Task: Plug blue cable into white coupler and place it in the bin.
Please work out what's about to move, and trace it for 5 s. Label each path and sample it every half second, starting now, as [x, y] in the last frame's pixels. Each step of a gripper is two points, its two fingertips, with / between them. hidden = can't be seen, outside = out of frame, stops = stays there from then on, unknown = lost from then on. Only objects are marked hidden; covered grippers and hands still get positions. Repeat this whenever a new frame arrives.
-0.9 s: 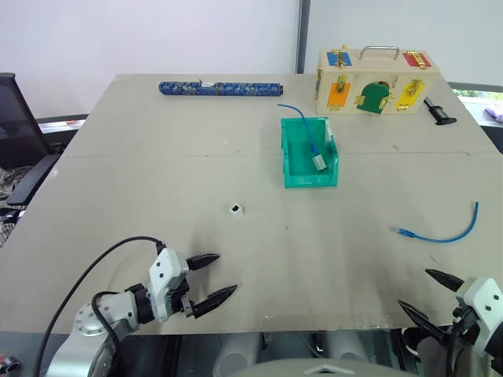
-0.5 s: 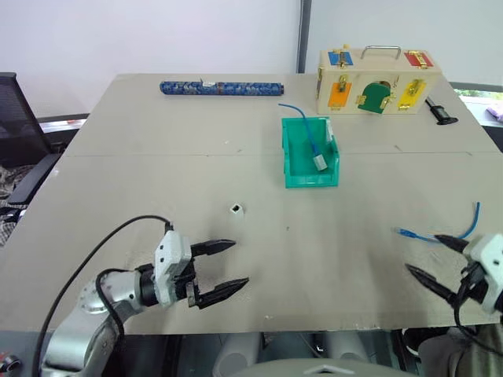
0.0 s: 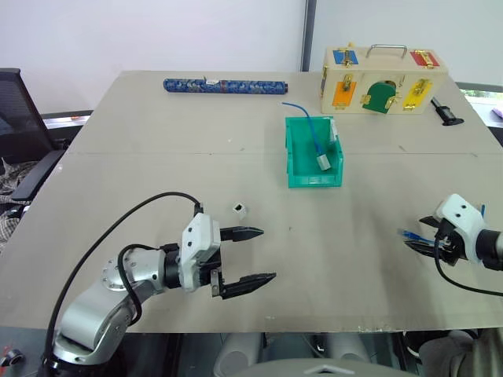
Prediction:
blue network cable: [450, 235] [411, 231] [372, 226] [361, 226] [357, 223] [359, 213] [373, 172] [374, 170] [380, 161] [373, 163] [370, 168]
left gripper: [264, 232]/[277, 274] [268, 228]/[281, 267] [272, 224]/[284, 259] [287, 216]/[298, 250] [307, 213]/[314, 239] [315, 224]/[317, 229] [321, 192]/[323, 199] [322, 191]/[323, 197] [320, 190]/[321, 198] [239, 178]/[254, 195] [236, 201]/[244, 209]
right gripper: [418, 220]/[403, 241] [378, 221]/[369, 249] [338, 221]/[334, 257] [359, 223]/[345, 261] [395, 240]/[367, 273] [389, 234]/[363, 259] [330, 181]/[329, 188] [321, 185]/[320, 189] [321, 185]/[320, 189] [319, 189]/[317, 195] [320, 193]/[318, 199]

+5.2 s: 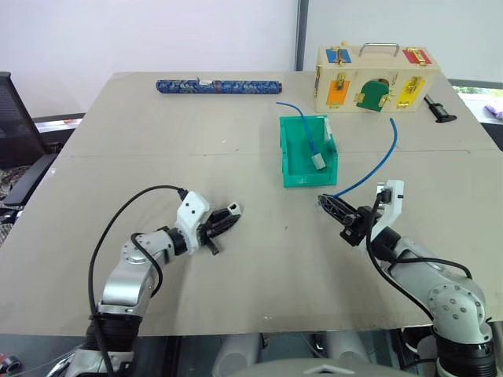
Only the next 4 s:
blue network cable: [369, 170] [373, 152] [337, 150] [308, 155] [288, 161] [279, 169] [276, 168] [262, 134] [274, 122]
white coupler: [234, 210] [274, 211] [293, 214] [299, 218] [302, 221] [301, 223] [301, 222] [303, 187] [309, 164]
left gripper: [234, 210]/[240, 215] [274, 211]/[281, 219] [292, 213]/[298, 222] [297, 217]/[303, 226] [300, 219]/[306, 229] [299, 221]/[305, 230] [299, 220]/[304, 229] [302, 188]/[308, 194] [315, 150]/[319, 153]
right gripper: [320, 195]/[318, 200] [325, 191]/[322, 196] [314, 198]/[311, 204] [305, 205]/[304, 211] [299, 210]/[300, 218] [297, 214]/[298, 221] [312, 202]/[306, 221] [364, 193]/[340, 225] [409, 206]/[369, 230]

